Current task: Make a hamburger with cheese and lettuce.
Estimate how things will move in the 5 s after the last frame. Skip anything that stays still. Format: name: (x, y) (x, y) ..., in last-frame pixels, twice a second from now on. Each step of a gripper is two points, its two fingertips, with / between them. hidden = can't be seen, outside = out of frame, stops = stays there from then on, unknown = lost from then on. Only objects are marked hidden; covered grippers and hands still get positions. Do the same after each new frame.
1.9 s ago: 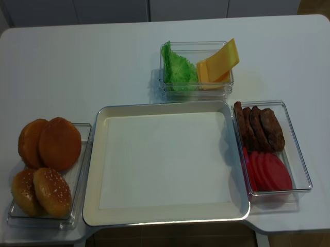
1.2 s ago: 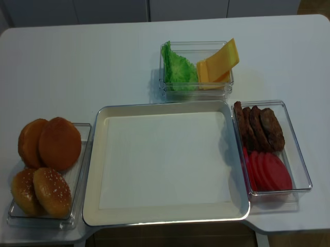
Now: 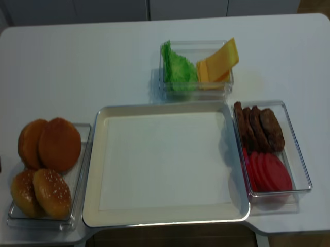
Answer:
plain bottom bun: (35, 144) (35, 144) (35, 144) (35, 144) (35, 144) (35, 144) (35, 144) (35, 144) (35, 144) (35, 144) (32, 137)
black robot gripper: outside (15, 110)/(6, 112) (21, 119)/(11, 115) (29, 127)/(6, 125) (35, 133)/(13, 132) (36, 133)/(15, 132) (37, 134)/(17, 132) (38, 134)/(18, 133) (38, 134)/(21, 134) (36, 134)/(24, 133) (32, 127)/(22, 126)

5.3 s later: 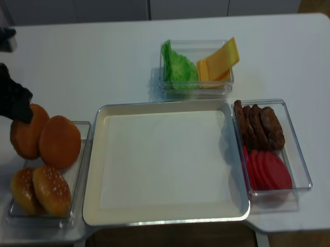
plain bottom bun: (30, 132) (17, 110) (43, 106) (70, 108) hidden hidden (158, 153) (161, 154) (163, 156) stops
plain bottom bun: (60, 143) (57, 145) (60, 157) stops
black robot gripper: (28, 122)/(19, 121) (11, 103)/(1, 103) (40, 98)/(28, 99) (96, 118)/(84, 115) (133, 131)/(124, 132) (155, 144)/(149, 149) (160, 149)/(157, 157) (163, 149)/(161, 158) (165, 150)/(164, 159) stops

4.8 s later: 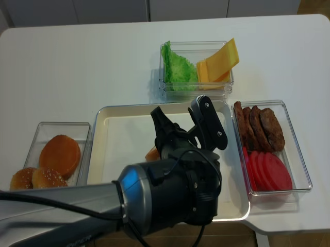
black robot gripper: (166, 151)/(165, 160) (166, 149)/(165, 158) (166, 148)/(166, 157) (165, 149)/(166, 158) (165, 149)/(166, 158) (166, 150)/(168, 160) (167, 151)/(171, 164) (168, 151)/(174, 167) (170, 151)/(178, 169) (176, 145)/(182, 162) (170, 129)/(165, 138)

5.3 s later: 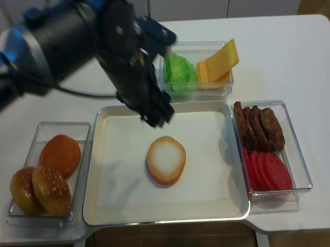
black robot gripper: (167, 119)/(155, 125) (127, 103)/(113, 107) (87, 87)/(70, 90) (50, 114)/(35, 119) (17, 185)/(11, 198) (2, 197)/(0, 212) outside outside outside outside outside

